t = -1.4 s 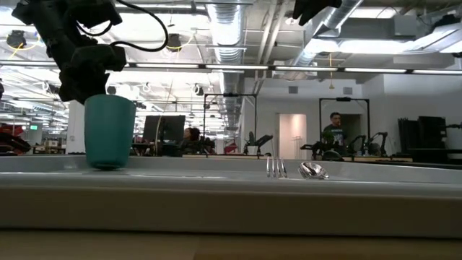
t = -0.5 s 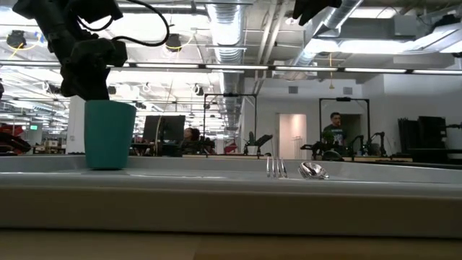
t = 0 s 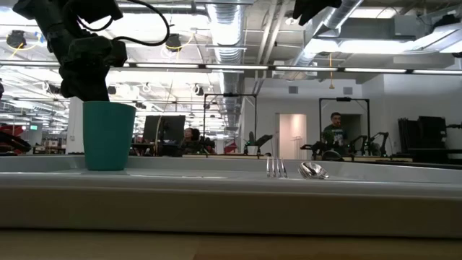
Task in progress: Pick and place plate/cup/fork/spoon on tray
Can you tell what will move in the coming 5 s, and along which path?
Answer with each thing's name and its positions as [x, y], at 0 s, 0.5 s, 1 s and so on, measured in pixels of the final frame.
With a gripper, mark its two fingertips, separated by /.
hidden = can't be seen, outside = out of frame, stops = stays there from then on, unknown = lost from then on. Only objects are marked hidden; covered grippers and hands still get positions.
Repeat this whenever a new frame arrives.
teal cup: [108, 135] [108, 135] [108, 135] [108, 135] [108, 135] [105, 135] [100, 135] stops
pale green plate: hidden hidden hidden hidden hidden hidden [455, 153] [439, 68] [320, 86] [258, 94] [247, 81]
grey tray: [231, 196] [231, 196] [231, 196] [231, 196] [231, 196] [227, 195] [221, 194] [217, 193] stops
robot's left gripper: [109, 114]/[110, 112] [111, 104]/[115, 98] [116, 72]/[120, 64] [117, 71]/[120, 63] [118, 71]/[121, 63] [118, 71]/[121, 64] [118, 71]/[122, 64] [122, 69]/[126, 61] [151, 53]/[156, 44] [194, 73]/[200, 66] [192, 69]/[198, 61]
robot's right gripper: [294, 19]/[301, 25] [302, 22]/[309, 28] [390, 68]/[398, 71] outside outside outside outside outside [361, 88]/[361, 88] [296, 93]/[296, 93] [289, 93]/[289, 93]

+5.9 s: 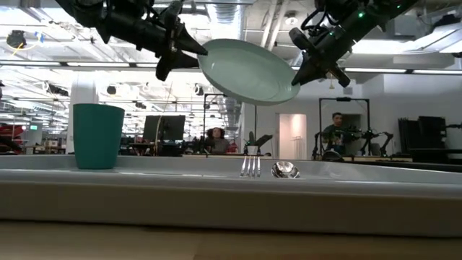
pale green plate: [249, 72] [246, 73] [244, 74] [236, 60] [183, 28] [118, 10] [80, 33] [67, 63] [71, 98] [74, 133] [76, 149]
robot's left gripper: [204, 63]/[207, 53] [202, 72]/[203, 71] [200, 75]/[200, 75] [199, 70]/[199, 70] [166, 47]/[166, 47] [81, 14]/[81, 14] [10, 29]/[10, 29] outside outside outside outside
robot's right gripper: [292, 82]/[292, 82] [291, 80]/[292, 81] [292, 82]/[300, 89] [300, 83]/[313, 95] [334, 93]/[348, 104] [341, 87]/[354, 99] [339, 86]/[352, 97] stops

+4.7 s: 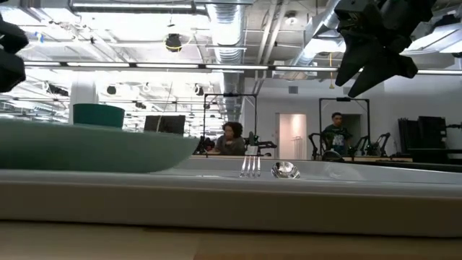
pale green plate: [76, 147] [76, 150] [76, 153] [76, 156] [76, 156] [76, 156] [79, 156] [89, 156] [96, 156] [101, 156] [103, 156]
grey tray: [217, 193] [216, 193] [215, 193] [214, 193] [214, 193] [214, 193] [217, 193] [223, 194] [228, 195] stops
robot's right gripper: [337, 85]/[351, 97] [337, 85]/[351, 97] [337, 85]/[351, 97] [338, 85]/[352, 97] [338, 85]/[351, 97] [339, 85]/[352, 97] [339, 85]/[352, 97] [339, 85]/[352, 97] [339, 85]/[352, 97] [325, 68]/[337, 84] outside/[302, 7]

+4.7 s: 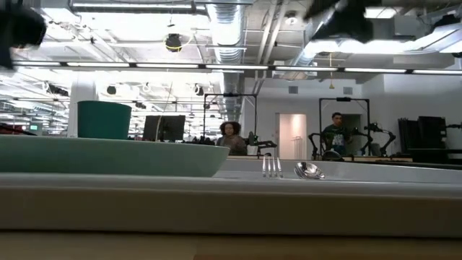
robot's left gripper: [9, 71]/[9, 71] outside outside outside outside outside [96, 26]/[96, 26] [111, 43]/[111, 43] [112, 43]/[112, 43] [112, 50]/[112, 50] [117, 55]/[117, 55]
robot's right gripper: [306, 23]/[313, 44] outside/[303, 0] outside/[326, 1] [350, 19]/[341, 39] [350, 32]/[342, 50] [349, 36]/[341, 54] [348, 39]/[340, 56] [344, 56]/[339, 69] [343, 70]/[339, 82] [344, 81]/[341, 94] [372, 6]/[359, 24]

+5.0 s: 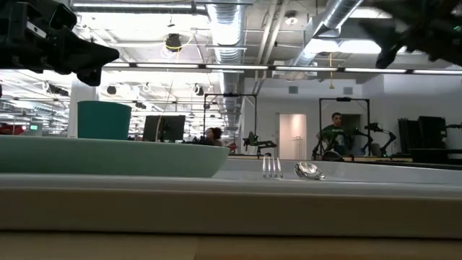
robot's right gripper: [372, 6]/[359, 24] [355, 52]/[351, 63] [354, 78]/[351, 89] stops

